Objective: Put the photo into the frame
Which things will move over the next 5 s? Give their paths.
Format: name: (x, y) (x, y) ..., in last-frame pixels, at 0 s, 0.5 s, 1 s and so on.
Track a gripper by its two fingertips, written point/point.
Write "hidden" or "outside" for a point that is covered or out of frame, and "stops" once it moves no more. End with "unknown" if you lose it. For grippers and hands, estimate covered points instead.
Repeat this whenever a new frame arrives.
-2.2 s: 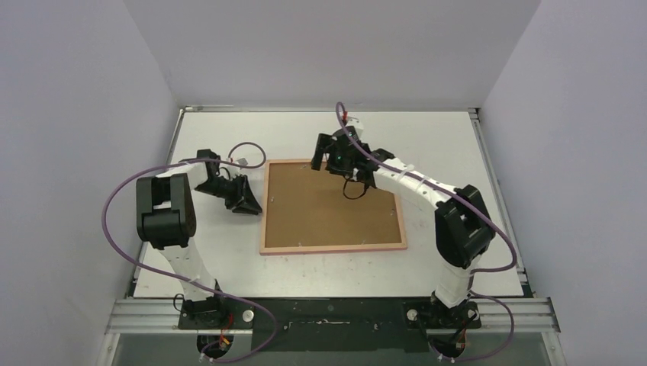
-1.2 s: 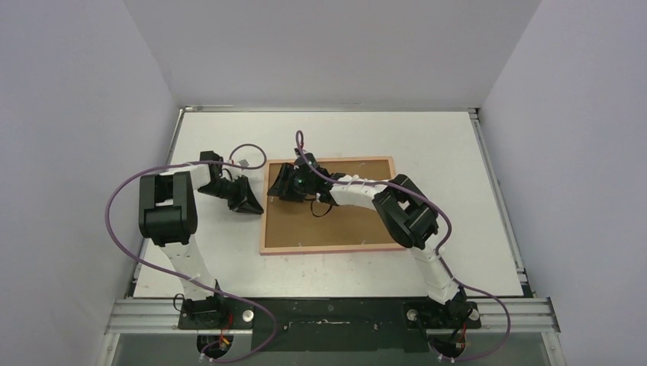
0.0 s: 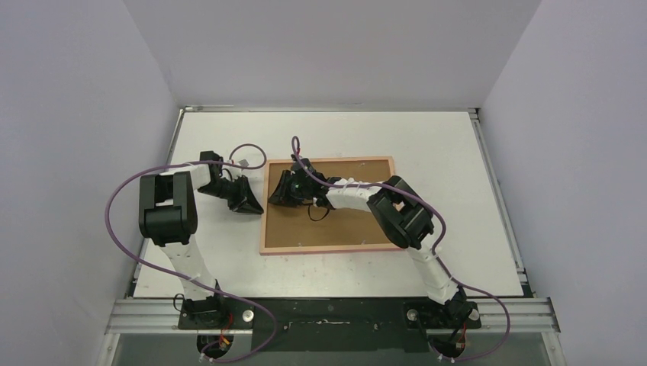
robot's right gripper: (269, 201)/(273, 202) (268, 202)/(271, 202) (265, 200)/(268, 202) (268, 195)/(276, 198) (270, 198)/(278, 200) (268, 198)/(276, 201) (267, 198)/(274, 200) (265, 197)/(272, 200) (264, 197)/(271, 200) (263, 197)/(269, 200) (294, 174)/(313, 182)

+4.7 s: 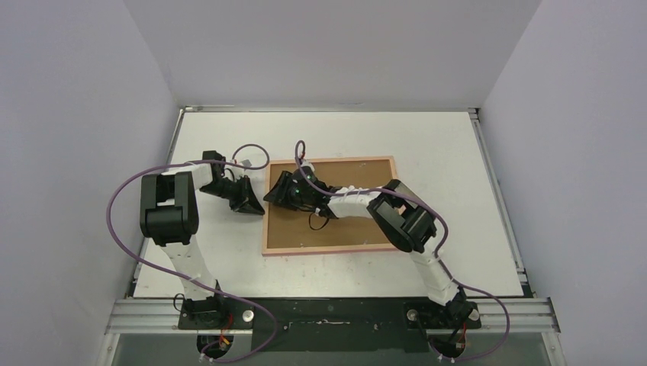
robot's left gripper: (264, 212)/(264, 212) (258, 211)/(259, 211) (259, 217)/(260, 217) (270, 223)/(271, 223) (278, 232)/(278, 232) (285, 245)/(287, 245) (261, 189)/(268, 190) (250, 186)/(256, 186) (255, 195)/(258, 195) (261, 216)/(263, 216) (266, 223)/(269, 222)
robot's right gripper: (266, 197)/(274, 200) (359, 142)/(380, 157) (406, 168)/(426, 185) (392, 167)/(410, 184) (372, 145)/(390, 160) (341, 132)/(361, 143) (358, 120)/(381, 130) (376, 198)/(399, 213) (360, 202)/(382, 216) (362, 180)/(384, 193) (359, 166)/(383, 176)

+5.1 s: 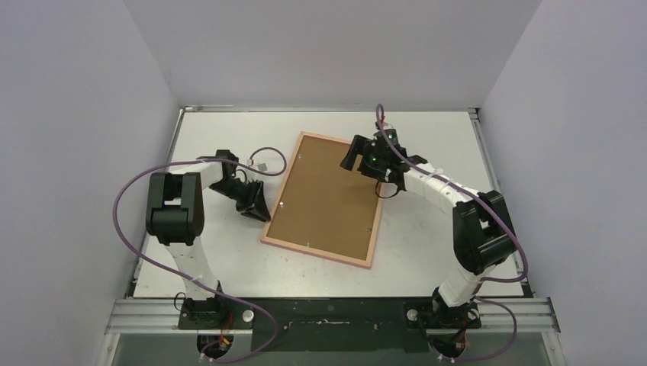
robot's left gripper: (267, 219)/(270, 219) (269, 208)/(271, 207) (270, 208)/(272, 207) (269, 206)/(271, 205) (271, 209)/(273, 208) stops
robot's right gripper: (341, 165)/(364, 172) (287, 194)/(308, 189) (271, 208)/(292, 200) (266, 209)/(286, 201) (265, 209)/(284, 202) stops

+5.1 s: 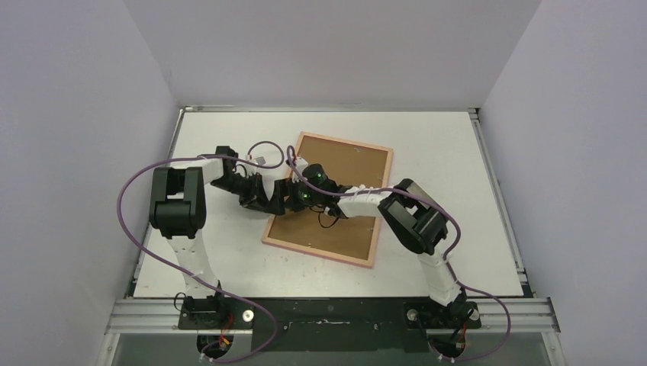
wooden picture frame with brown backing: (330, 199) (330, 199) (330, 199) (330, 199) (330, 199) (331, 199) (334, 200) (339, 210) stops
robot's left gripper: (272, 211)/(273, 210) (272, 211)/(273, 210) (272, 211)/(273, 210) (272, 211)/(273, 210) (271, 210)/(274, 209) (281, 186)/(285, 184) (286, 188)/(288, 187) (285, 210)/(287, 209) (274, 214)/(279, 212) (280, 186)/(284, 184) (285, 190)/(286, 189)
robot's right gripper: (266, 209)/(284, 203) (268, 205)/(286, 200) (264, 210)/(281, 204) (263, 210)/(280, 204) (279, 189)/(298, 184) (335, 164)/(358, 167) (374, 171)/(397, 180) (367, 170)/(388, 179) (355, 155)/(378, 162) (311, 156)/(333, 155) (295, 163)/(313, 158)

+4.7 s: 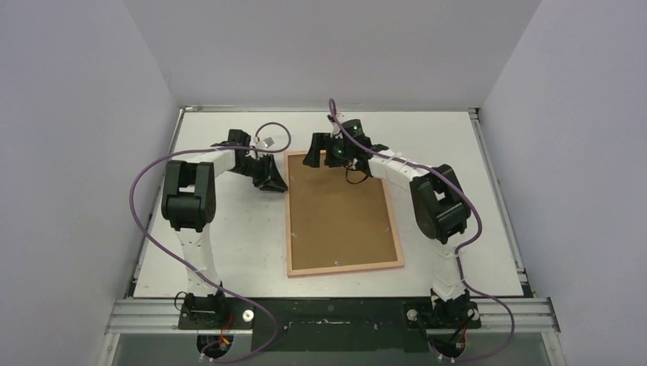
robot's right gripper: (305, 162)/(325, 161) (285, 172)/(302, 164) (279, 183)/(294, 173) (277, 183)/(291, 174) (274, 183)/(288, 175) (282, 178)/(294, 173) (281, 180)/(293, 175) (280, 182)/(291, 176) (279, 184)/(290, 177) (279, 185)/(288, 178) (287, 176)/(300, 173)

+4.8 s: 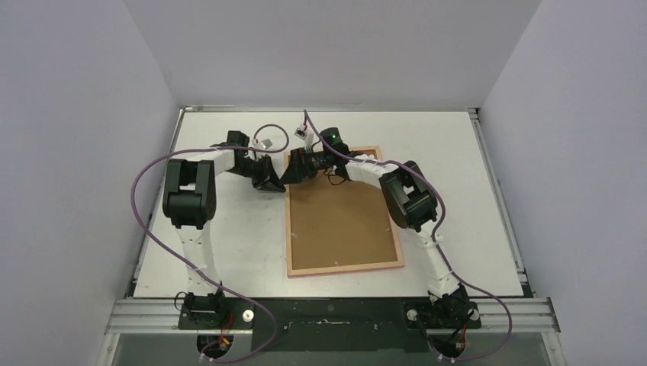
robot's left gripper: (285, 190)/(285, 189) (277, 196)/(278, 195) (285, 212)/(286, 212) (289, 220)/(290, 220) (290, 238)/(292, 238) (284, 204)/(290, 205) (253, 174)/(262, 172) (255, 173)/(263, 171) (270, 192)/(273, 192) (270, 203)/(272, 203) (272, 219)/(275, 218)
robot's right gripper: (280, 182)/(291, 177) (350, 143)/(371, 148) (367, 151)/(387, 160) (337, 138)/(357, 145) (306, 140)/(325, 144) (321, 129)/(344, 133) (377, 182)/(404, 191) (390, 204)/(415, 217) (388, 219)/(410, 234) (389, 206)/(410, 222) (391, 168)/(415, 181)

